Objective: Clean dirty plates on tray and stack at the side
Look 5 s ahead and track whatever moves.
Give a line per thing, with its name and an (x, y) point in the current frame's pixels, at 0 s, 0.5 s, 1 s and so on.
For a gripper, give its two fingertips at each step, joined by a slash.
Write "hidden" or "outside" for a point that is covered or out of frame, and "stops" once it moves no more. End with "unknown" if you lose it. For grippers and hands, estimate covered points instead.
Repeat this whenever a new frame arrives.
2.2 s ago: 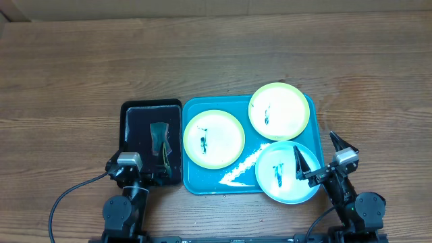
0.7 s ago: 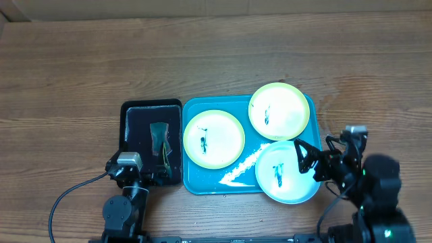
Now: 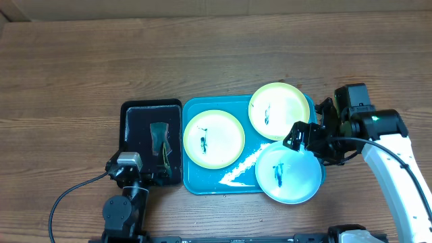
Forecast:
robot's left gripper: (128, 143)/(162, 144) (128, 143)/(162, 144) (136, 143)/(170, 146) (135, 133)/(169, 133) (151, 122)/(183, 121) (155, 128)/(186, 125) (153, 129)/(184, 127) (152, 130)/(184, 127) (155, 138)/(166, 137) (153, 141)/(164, 140) (152, 135)/(161, 134)
robot's right gripper: (284, 144)/(314, 153) (282, 147)/(311, 154) (282, 145)/(311, 152) (281, 145)/(310, 152) (280, 149)/(310, 154) (236, 150)/(260, 149) (233, 143)/(245, 143) (237, 145)/(242, 145) stops

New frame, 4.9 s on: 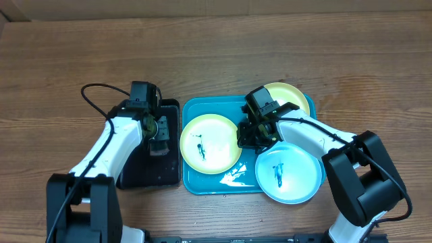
green and pink sponge: (159, 138) (159, 138) (162, 139) (164, 139) (161, 138) (153, 134) (148, 130) (181, 134) (201, 138) (207, 144) (217, 146)
robot's left gripper: (150, 135)/(161, 134) (156, 135)/(163, 134) (160, 137)/(164, 136) (162, 137)/(162, 137) (159, 127)/(159, 127) (146, 107)/(146, 107) (146, 104)/(146, 104) (189, 126)/(189, 126) (198, 139)/(198, 139) (206, 142)/(206, 142) (224, 154)/(224, 154)

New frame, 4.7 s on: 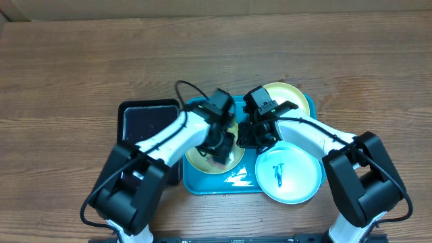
yellow-green plate: (215, 144) (214, 144) (215, 143) (215, 145) (214, 148) (214, 148) (217, 147) (220, 141) (225, 129) (237, 125) (232, 124)
green and pink sponge: (222, 149) (213, 144) (203, 138) (216, 142) (211, 154) (201, 140) (179, 134) (158, 146) (156, 148) (149, 146) (149, 146)
robot's left gripper: (223, 153)/(223, 153) (210, 145)/(210, 145) (195, 138)/(196, 138) (222, 139)/(222, 139) (209, 158)/(209, 158) (206, 133)/(206, 133) (166, 123)/(166, 122) (158, 147)/(158, 147) (149, 145)/(149, 145) stops
robot's right gripper: (245, 145)/(245, 145) (245, 145)/(245, 145) (245, 145)/(245, 145) (245, 145)/(245, 145) (245, 148)/(245, 148) (246, 149)/(246, 149) (246, 150)/(246, 150) (250, 136)/(251, 136) (259, 120)/(259, 120) (262, 115)/(262, 115) (249, 113)/(249, 113)

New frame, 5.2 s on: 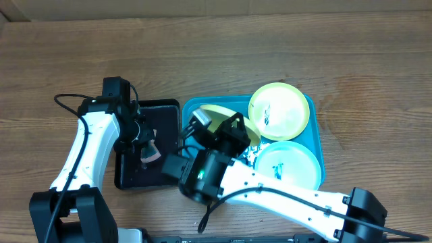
yellow-green plate: (229, 126) (226, 126) (237, 118) (277, 91) (336, 76) (353, 92) (352, 95) stops
robot's right gripper: (241, 115)/(241, 115) (242, 115)/(243, 115) (276, 121)/(276, 121) (300, 95)/(300, 95) (381, 99)/(381, 99) (375, 118)/(376, 119) (371, 98)/(390, 117) (326, 83)/(355, 95) (309, 112)/(323, 117) (304, 113)/(316, 118) (301, 118)/(307, 121)

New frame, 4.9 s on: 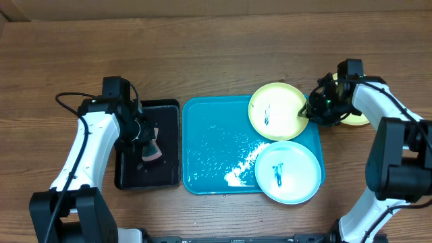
yellow-green plate: (279, 111) (267, 111) (239, 117) (228, 127) (227, 138) (226, 145) (223, 147) (220, 151) (218, 155) (217, 157) (217, 153)
green and pink sponge: (151, 144) (151, 144) (151, 144) (152, 142) (169, 141) (192, 140) (205, 143) (204, 149) (207, 157) (206, 161) (200, 154)
robot's left gripper: (147, 142)/(148, 142) (147, 142)/(148, 142) (147, 142)/(148, 142) (148, 139)/(148, 139) (164, 137)/(164, 137) (198, 137)/(198, 137) (202, 143)/(202, 143) (209, 146)/(209, 146) (226, 157)/(226, 157) (199, 162)/(200, 163) (191, 152)/(191, 152)
robot's right gripper: (301, 117)/(309, 121) (294, 120)/(295, 120) (267, 122)/(267, 122) (257, 131)/(257, 131) (262, 145)/(262, 145) (257, 146)/(257, 146) (251, 150)/(251, 150) (254, 150)/(254, 150) (255, 152)/(255, 152) (247, 154)/(247, 154) (247, 154)/(247, 154)

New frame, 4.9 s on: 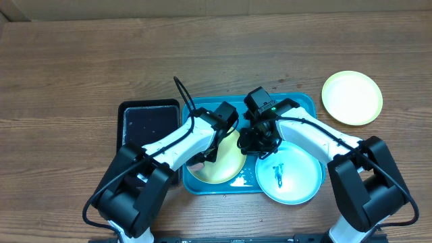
yellow-green plate: (216, 154) (219, 148) (224, 156) (221, 153) (218, 150) (217, 150) (219, 153) (219, 148) (220, 134) (232, 115) (222, 107)
green and pink sponge: (200, 155) (203, 147) (217, 164) (210, 157) (203, 149) (199, 146) (189, 137) (173, 128) (159, 125) (156, 136) (157, 136)
robot's left gripper: (191, 155)/(191, 155) (195, 145)/(195, 145) (217, 166)/(217, 166) (224, 155)/(224, 155) (201, 144)/(201, 144) (189, 149)/(189, 149) (181, 134)/(181, 134) (180, 125)/(180, 125) (155, 120)/(155, 120) (154, 132)/(154, 132) (154, 132)/(154, 132)
robot's right gripper: (247, 154)/(247, 154) (249, 154)/(249, 154) (254, 153)/(254, 153) (254, 154)/(254, 154) (252, 155)/(252, 155) (249, 157)/(249, 157) (252, 157)/(252, 157) (253, 156)/(253, 156) (250, 130)/(250, 130) (268, 109)/(268, 109) (255, 115)/(256, 115)

